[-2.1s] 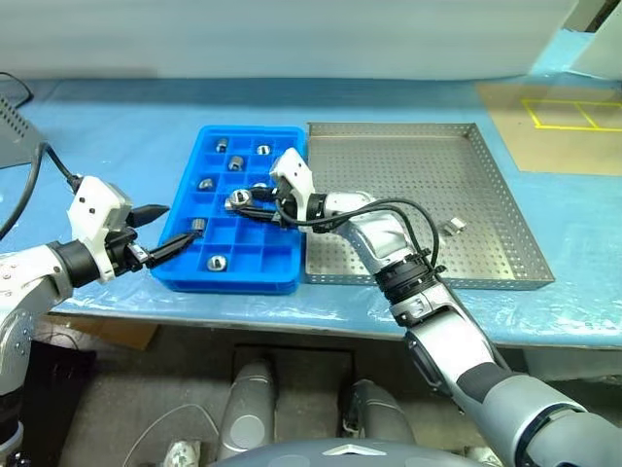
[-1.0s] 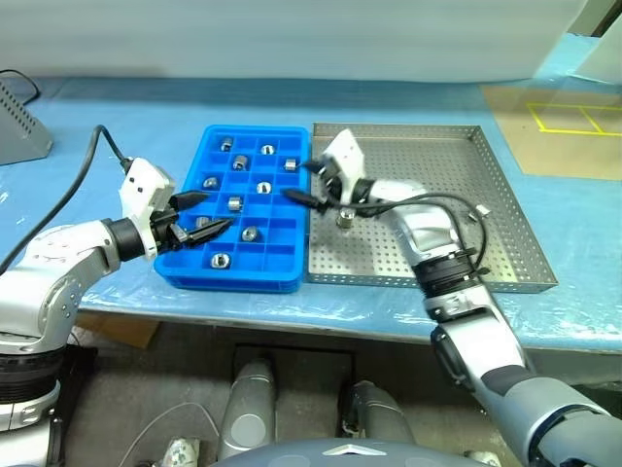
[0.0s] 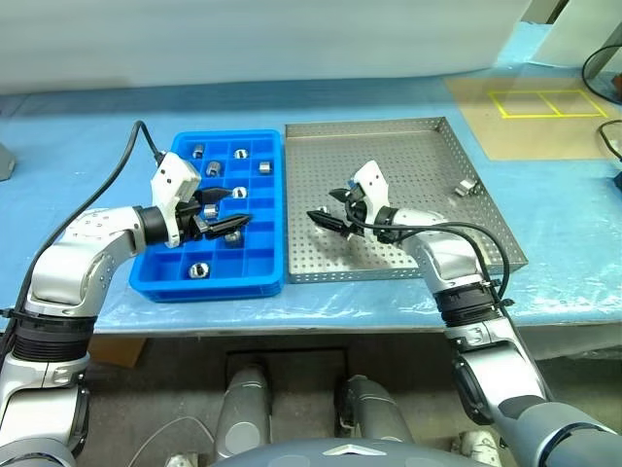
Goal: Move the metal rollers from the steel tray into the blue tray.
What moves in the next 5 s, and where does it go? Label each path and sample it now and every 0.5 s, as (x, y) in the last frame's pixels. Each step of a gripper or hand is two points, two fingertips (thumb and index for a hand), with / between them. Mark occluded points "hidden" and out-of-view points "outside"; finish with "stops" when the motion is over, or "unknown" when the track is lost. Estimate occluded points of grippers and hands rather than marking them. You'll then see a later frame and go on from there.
metal roller: (322, 216) (322, 216) (325, 213) (290, 192) (259, 198) (265, 205) (268, 211) (262, 214) stops
left gripper: (232, 192)/(253, 216) (231, 193)/(251, 218) (231, 195)/(251, 219) (215, 195)/(236, 219) (198, 204)/(223, 230) (204, 203)/(227, 228) (215, 201)/(239, 227) (248, 202)/(269, 227) (258, 209)/(276, 233) (262, 210)/(281, 234) (266, 212)/(286, 236)
right gripper: (306, 212)/(328, 193) (310, 220)/(329, 205) (313, 219)/(330, 207) (279, 200)/(296, 186) (249, 207)/(265, 193) (254, 206)/(272, 187) (281, 191)/(302, 171) (388, 135)/(412, 126) (457, 140)/(486, 133) (446, 156)/(475, 148) (435, 173)/(465, 163)

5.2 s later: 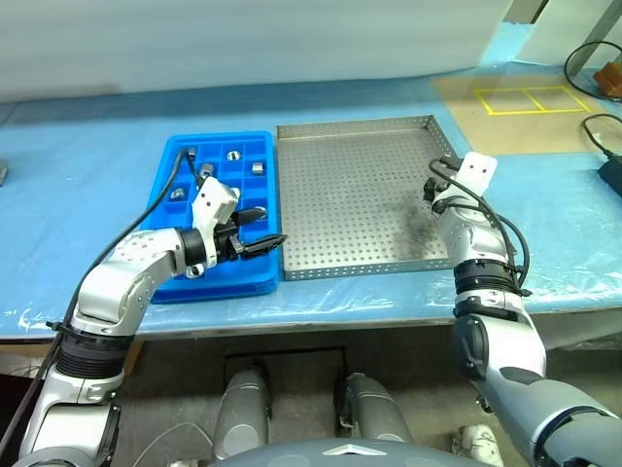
left gripper: (267, 212)/(288, 236) (269, 225)/(291, 249) (269, 223)/(291, 246) (269, 213)/(290, 236) (273, 209)/(295, 233) (279, 211)/(301, 234) (281, 216)/(302, 237) (280, 206)/(301, 229) (281, 205)/(301, 229) (285, 201)/(305, 225) (290, 197)/(309, 222)
right gripper: (431, 179)/(461, 169) (442, 180)/(468, 175) (433, 181)/(459, 176) (427, 187)/(452, 182) (427, 189)/(452, 182) (424, 185)/(456, 177) (425, 185)/(460, 177) (385, 157)/(420, 150) (382, 211)/(407, 197) (386, 203)/(415, 192) (391, 195)/(422, 186)

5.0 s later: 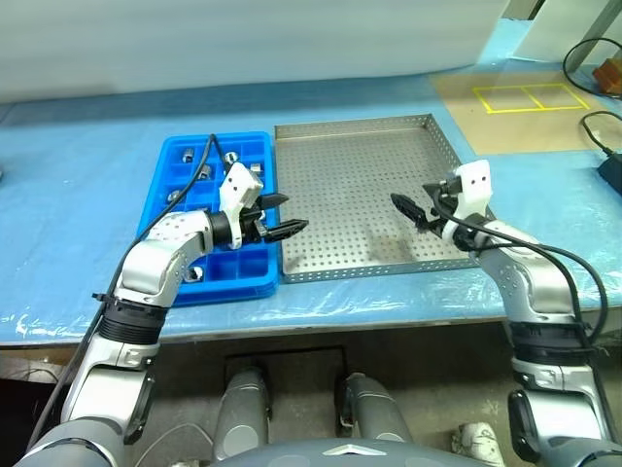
metal roller: (259, 215) hidden hidden hidden hidden hidden hidden hidden hidden hidden (243, 218)
metal roller: (453, 181) (444, 178) (427, 173) hidden hidden hidden hidden hidden (434, 172) (398, 186) (364, 214)
left gripper: (290, 197)/(309, 222) (337, 190)/(355, 217) (358, 189)/(373, 218) (356, 189)/(371, 219) (352, 193)/(367, 222) (353, 194)/(368, 223) (351, 195)/(368, 224) (352, 196)/(369, 224) (352, 194)/(368, 223) (340, 202)/(357, 228) (326, 213)/(344, 239)
right gripper: (391, 195)/(422, 186) (415, 189)/(452, 184) (412, 180)/(447, 175) (406, 177)/(439, 169) (410, 178)/(440, 169) (412, 177)/(439, 168) (417, 175)/(436, 167) (418, 173)/(434, 166) (423, 176)/(443, 169) (411, 186)/(436, 178) (392, 194)/(419, 185)
human hand: outside outside outside outside outside outside outside outside (440, 167)/(426, 165) (403, 180)/(391, 178) (366, 206)/(357, 203)

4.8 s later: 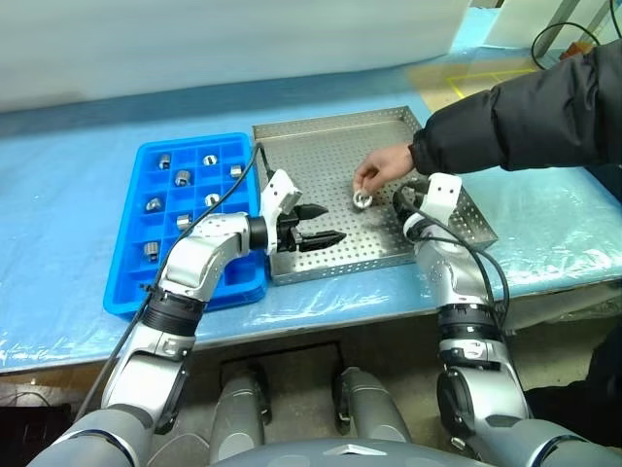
metal roller: hidden hidden hidden (221, 241) (222, 241) (224, 241) (224, 241) (228, 240) (232, 238) (250, 233) (252, 233)
metal roller: hidden hidden hidden hidden (253, 215) (254, 215) hidden hidden (263, 213) (279, 210) (281, 211)
metal roller: (363, 199) (363, 214) (363, 214) (367, 216) (368, 217) (369, 217) (361, 214) (321, 205) (280, 196) (271, 245) (276, 261)
left gripper: (328, 210)/(347, 234) (324, 202)/(343, 228) (318, 187)/(337, 211) (302, 184)/(321, 206) (285, 187)/(303, 212) (289, 190)/(308, 216) (283, 193)/(302, 218) (241, 191)/(261, 217) (198, 189)/(221, 216) (206, 225)/(226, 255) (217, 208)/(240, 235)
right gripper: (397, 193)/(424, 184) (390, 181)/(416, 172) (381, 169)/(405, 162) (356, 195)/(373, 189) (355, 207)/(374, 201) (351, 210)/(380, 200) (342, 214)/(369, 203) (304, 210)/(323, 194) (266, 205)/(278, 185) (259, 257)/(266, 235) (272, 241)/(280, 209)

